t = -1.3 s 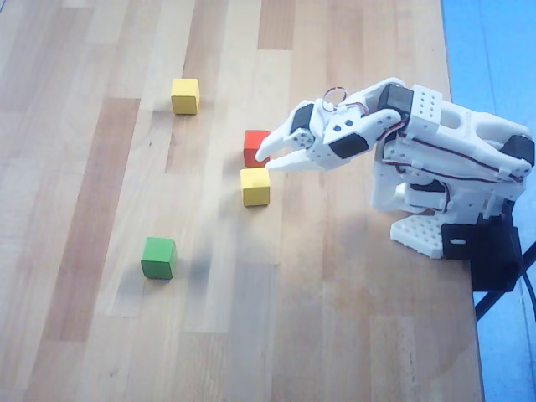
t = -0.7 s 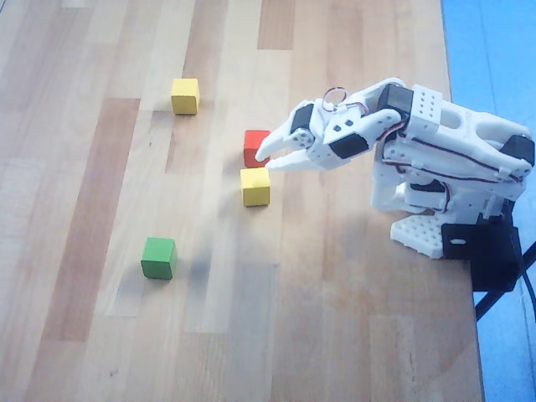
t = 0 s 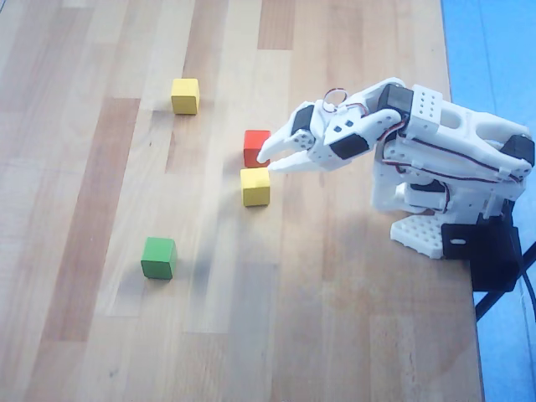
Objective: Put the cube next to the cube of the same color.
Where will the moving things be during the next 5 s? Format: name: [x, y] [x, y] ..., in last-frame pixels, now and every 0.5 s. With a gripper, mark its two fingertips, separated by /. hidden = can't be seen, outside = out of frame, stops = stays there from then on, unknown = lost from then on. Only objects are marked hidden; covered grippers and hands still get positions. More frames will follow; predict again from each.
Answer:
yellow cube: [255, 187] [255, 187] [255, 187] [255, 187] [255, 187] [255, 187] [255, 187] [263, 185] [242, 139] [213, 111] [192, 97]
white robot gripper: [259, 161]/[268, 168] [263, 165]/[273, 173] [262, 161]/[271, 170] [260, 155]/[271, 162] [252, 152]/[274, 156] [239, 168]/[281, 166] [230, 184]/[281, 179] [243, 191]/[282, 185] [221, 148]/[258, 143] [193, 121]/[229, 117] [174, 105]/[209, 102]

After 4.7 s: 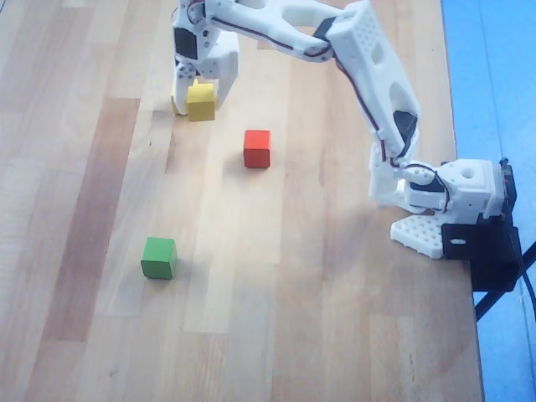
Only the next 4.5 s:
yellow cube: [201, 102] [187, 94] [191, 112] [195, 117] stops
white robot gripper: [183, 114]/[217, 109] [168, 99]/[204, 98] [173, 119]/[206, 121] [169, 104]/[219, 107] [207, 31]/[224, 40] [241, 109]/[247, 116] [259, 165]/[264, 170] [261, 175]/[266, 179] stops

